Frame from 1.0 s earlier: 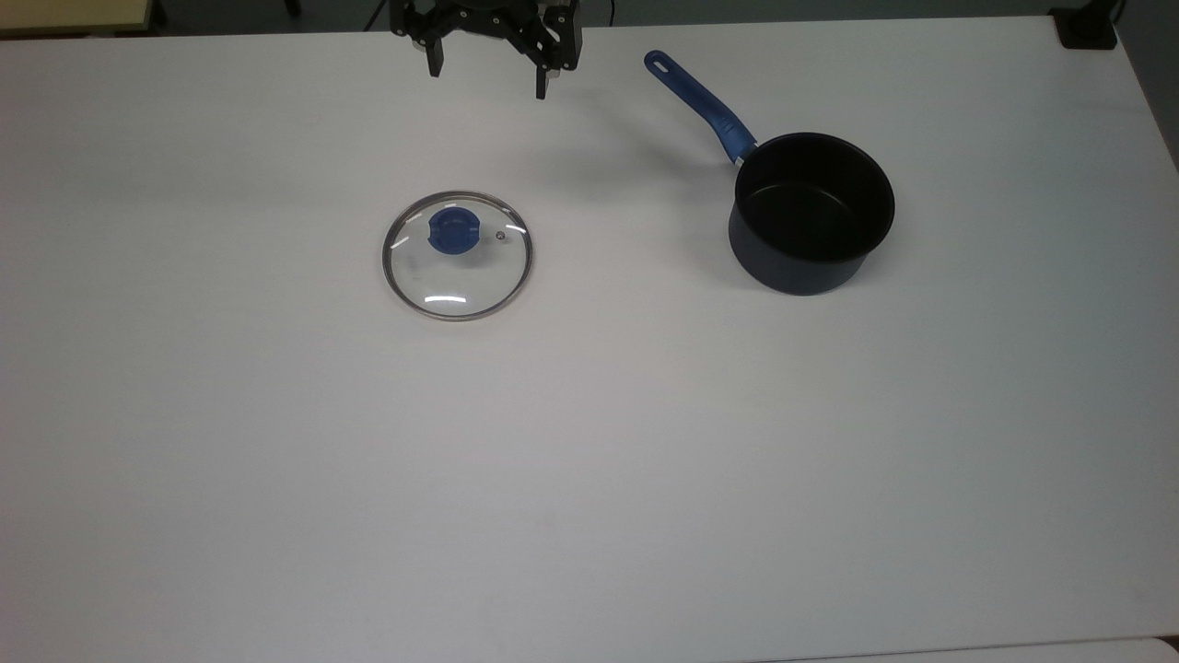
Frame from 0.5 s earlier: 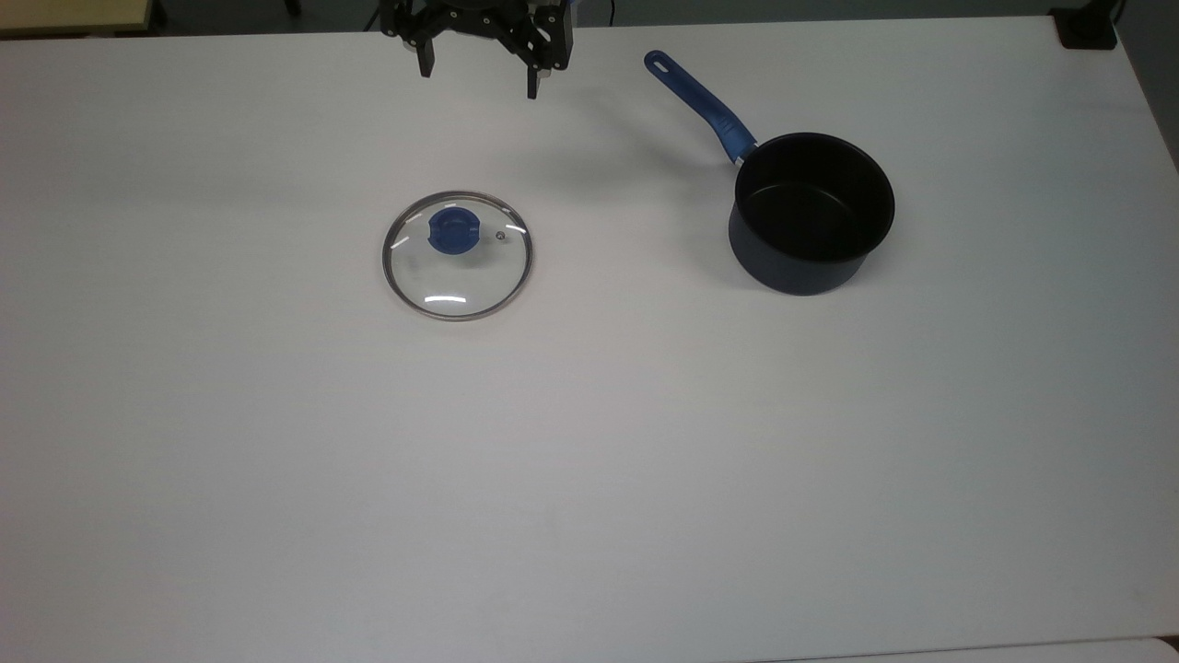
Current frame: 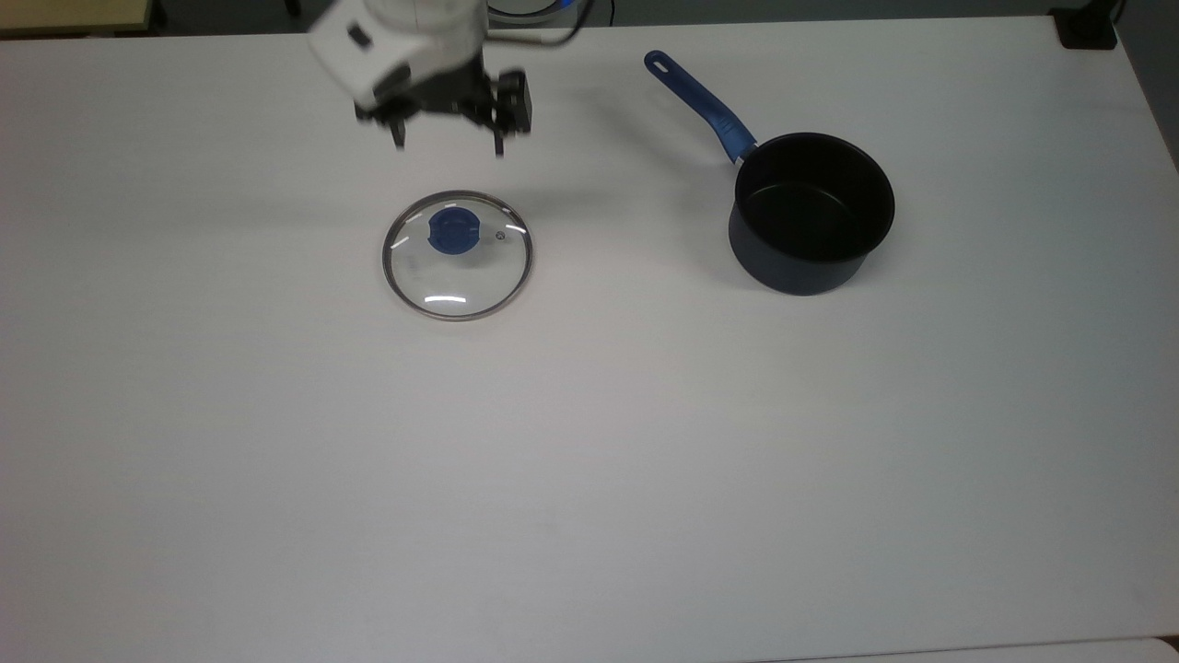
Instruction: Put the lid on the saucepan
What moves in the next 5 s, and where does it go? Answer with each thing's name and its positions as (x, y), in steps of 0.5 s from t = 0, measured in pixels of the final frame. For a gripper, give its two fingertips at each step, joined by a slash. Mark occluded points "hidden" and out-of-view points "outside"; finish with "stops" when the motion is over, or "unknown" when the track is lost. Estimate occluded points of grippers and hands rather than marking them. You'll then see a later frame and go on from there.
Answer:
glass lid with blue knob: (457, 254) (457, 254) (457, 254) (457, 254) (477, 261) (642, 219) (802, 167) (819, 170) (818, 187) stops
black two-finger gripper: (400, 145)/(499, 153) (416, 217)/(506, 216) (409, 220)/(493, 220) (416, 242)/(485, 240) (445, 250)/(503, 248) (618, 199)/(675, 200) (784, 142)/(841, 149) (803, 148)/(860, 153) (801, 164)/(861, 171) (765, 168)/(849, 178) (645, 155)/(748, 158)

